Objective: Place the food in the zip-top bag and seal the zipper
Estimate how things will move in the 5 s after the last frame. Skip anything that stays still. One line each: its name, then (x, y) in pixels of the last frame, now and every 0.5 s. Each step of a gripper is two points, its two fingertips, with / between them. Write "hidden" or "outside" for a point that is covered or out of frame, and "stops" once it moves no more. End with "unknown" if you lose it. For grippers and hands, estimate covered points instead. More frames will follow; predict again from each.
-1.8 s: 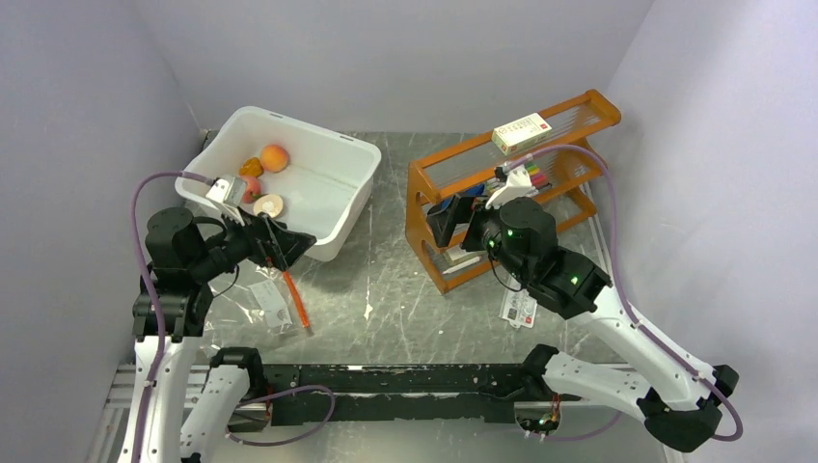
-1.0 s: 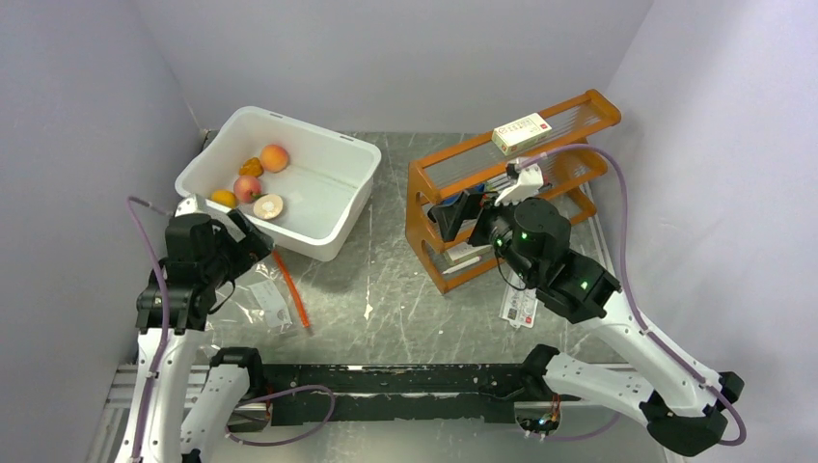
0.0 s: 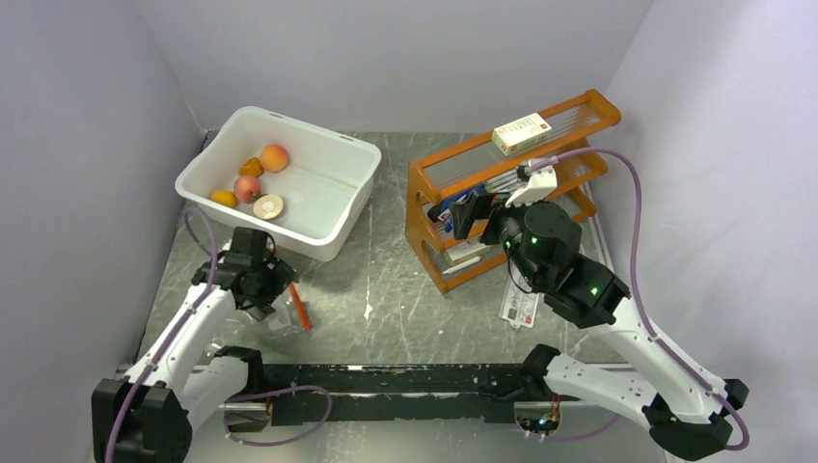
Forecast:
clear zip-top bag with orange zipper: (256, 302) (259, 307) (269, 301) (288, 295) (319, 288) (363, 256) (381, 255) (383, 258) (386, 260) (397, 264) (402, 262)
robot's left gripper: (273, 308)/(295, 281) (290, 320)/(305, 303) (298, 317)/(299, 315) (321, 301)/(323, 299) (351, 297)/(353, 296) (373, 257)/(375, 257) (373, 271)/(375, 272) (374, 273)/(375, 274) (374, 276)/(376, 276) (367, 275)/(376, 278) (376, 258)/(394, 271)
robot's right gripper: (452, 203)/(495, 200) (449, 207)/(492, 203) (455, 207)/(498, 204) (455, 232)/(490, 230) (415, 265)/(437, 261) (400, 249)/(419, 245) (392, 242)/(407, 245) (409, 258)/(423, 269) (410, 258)/(420, 268) (416, 257)/(417, 258) (410, 242)/(411, 242)

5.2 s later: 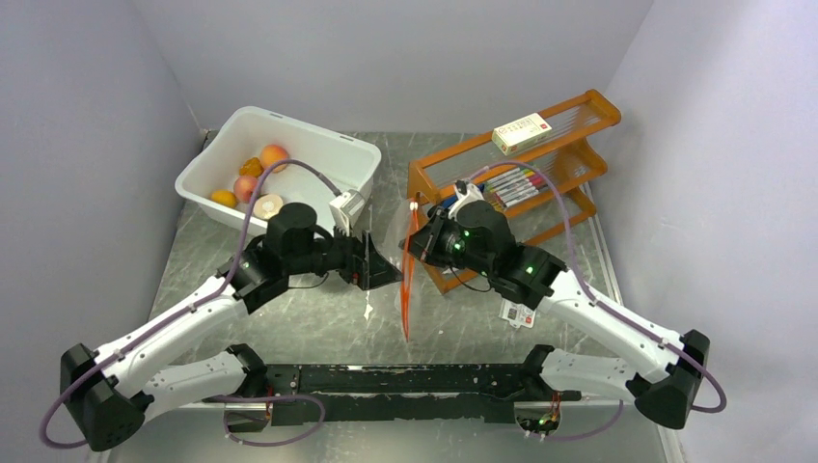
clear zip-top bag with orange zipper: (395, 262) (387, 261) (380, 258) (379, 258) (381, 259) (374, 256) (376, 258) (383, 255) (389, 257) (389, 266) (386, 265)
robot's left gripper: (384, 262)/(402, 275) (377, 254)/(396, 264) (360, 247)/(379, 253) (362, 237)/(376, 243) (354, 236)/(357, 236) (360, 239)/(362, 239) (361, 240)/(364, 240) (342, 235)/(345, 235) (361, 254)/(370, 256) (358, 252)/(381, 261) (361, 248)/(385, 256)
robot's right gripper: (401, 243)/(402, 243) (390, 242)/(391, 243) (391, 239)/(392, 240) (388, 243)/(389, 243) (420, 252)/(421, 252) (400, 263)/(411, 268) (385, 269)/(393, 276) (415, 263)/(416, 264) (410, 255)/(411, 255) (400, 265)/(401, 265) (397, 264)/(399, 264)

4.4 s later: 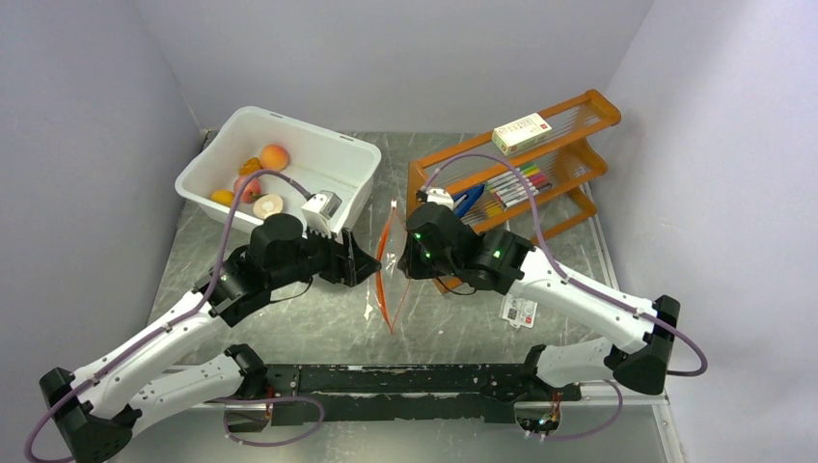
robot's left gripper: (357, 254)/(379, 263) (362, 249)/(387, 258) (353, 234)/(369, 239) (342, 235)/(358, 240) (364, 241)/(389, 254) (366, 245)/(374, 247) (350, 251)/(354, 252) (363, 254)/(384, 263) (349, 237)/(382, 248) (315, 207)/(344, 207) (269, 184)/(303, 182)
robot's right gripper: (400, 264)/(401, 264) (397, 264)/(399, 264) (399, 263)/(401, 263) (404, 268)/(406, 268) (401, 259)/(402, 259) (401, 259)/(402, 259) (420, 256)/(421, 256) (408, 259)/(409, 259) (415, 259)/(416, 258) stops

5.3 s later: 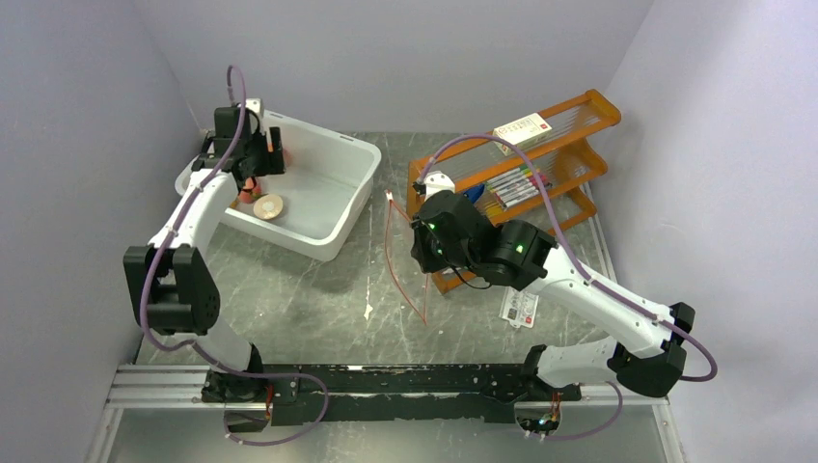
clear zip-top bag with orange zipper: (408, 257) (408, 255) (408, 254) (408, 252) (409, 251) (410, 251) (407, 256) (401, 265) (392, 271) (385, 269) (378, 266)
orange peach: (274, 157) (274, 157) (274, 157) (274, 157) (274, 157) (272, 156) (272, 152) (283, 163) (308, 208) (339, 234) (357, 247)
robot's left gripper: (250, 165)/(281, 164) (252, 153)/(279, 155) (258, 157)/(286, 160) (260, 154)/(288, 158) (261, 153)/(288, 157) (266, 158)/(286, 160) (260, 144)/(281, 144) (271, 155)/(291, 155) (301, 208)/(313, 211) (335, 232)/(337, 239) (355, 241)/(358, 249)
robot's right gripper: (413, 251)/(415, 251) (413, 251)/(415, 250) (415, 249)/(416, 248) (415, 247)/(417, 246) (415, 246)/(417, 246) (417, 245)/(418, 245) (416, 250)/(417, 249) (406, 263)/(407, 263) (395, 269)/(396, 269) (379, 263)/(381, 263) (378, 259)/(379, 258)

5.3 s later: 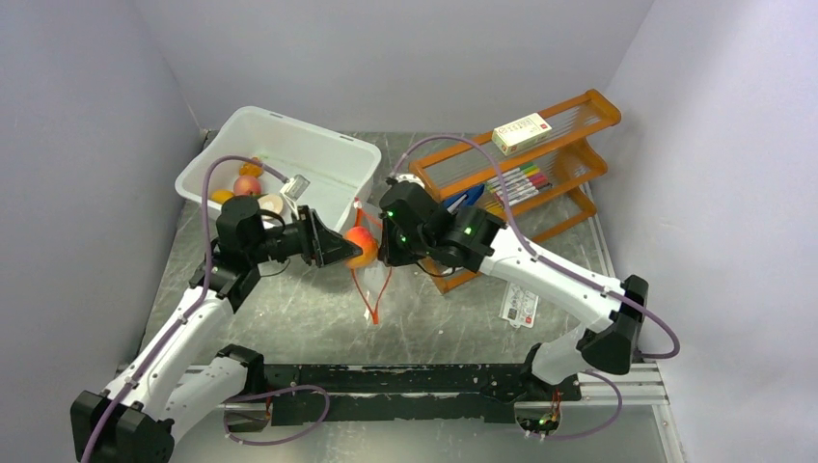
orange peach: (358, 247) (356, 246) (354, 246) (352, 248) (355, 253) (360, 254) (358, 269) (370, 281) (372, 279) (365, 281) (356, 284)
robot's left gripper: (352, 244)/(360, 249) (348, 245)/(359, 249) (344, 244)/(357, 246) (340, 245)/(356, 248) (342, 245)/(358, 247) (346, 243)/(355, 245) (344, 247)/(356, 249) (335, 245)/(352, 248) (330, 245)/(350, 251) (343, 238)/(344, 238) (344, 241)/(346, 242)
robot's right gripper: (380, 255)/(381, 255) (378, 252)/(379, 252) (374, 251)/(375, 251) (374, 251)/(375, 251) (378, 256)/(379, 255) (384, 258)/(385, 258) (375, 250)/(377, 250) (375, 249)/(377, 249) (379, 244)/(381, 244) (372, 239)/(373, 240) (391, 250)/(393, 250)

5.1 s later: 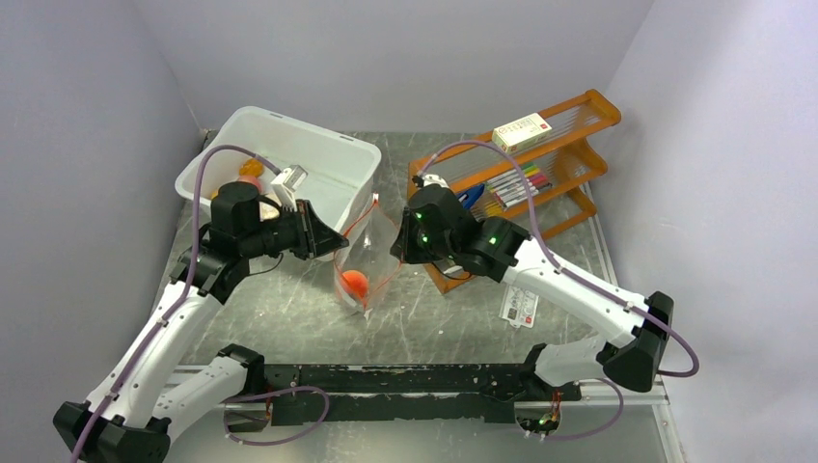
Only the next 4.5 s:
clear zip-top bag with orange zipper: (367, 257) (400, 265) (396, 269) (401, 272) (400, 260) (399, 255) (397, 255) (398, 257) (401, 266) (401, 272)
orange peach: (353, 285) (415, 280) (393, 288) (396, 290) (405, 275) (403, 267) (397, 266) (398, 270) (403, 283) (404, 292)
pink-red peach: (247, 189) (247, 189) hidden hidden (247, 189) (247, 189) (247, 189) (248, 189) (249, 179) (256, 158)
robot's left gripper: (346, 240)/(348, 241) (331, 233)/(354, 239) (300, 212)/(337, 215) (255, 195)/(292, 191) (224, 165)/(258, 160) (225, 181)/(259, 176) (229, 189)/(263, 184) (237, 190)/(261, 187) (237, 181)/(262, 177) (240, 157)/(266, 152)
robot's right gripper: (392, 249)/(394, 249) (398, 248)/(399, 247) (404, 262)/(405, 261) (410, 265)/(411, 264) (414, 257)/(415, 257) (405, 235)/(407, 234) (405, 238)/(407, 237) (405, 245)/(406, 244) (405, 255)/(406, 255) (403, 262)/(405, 262)

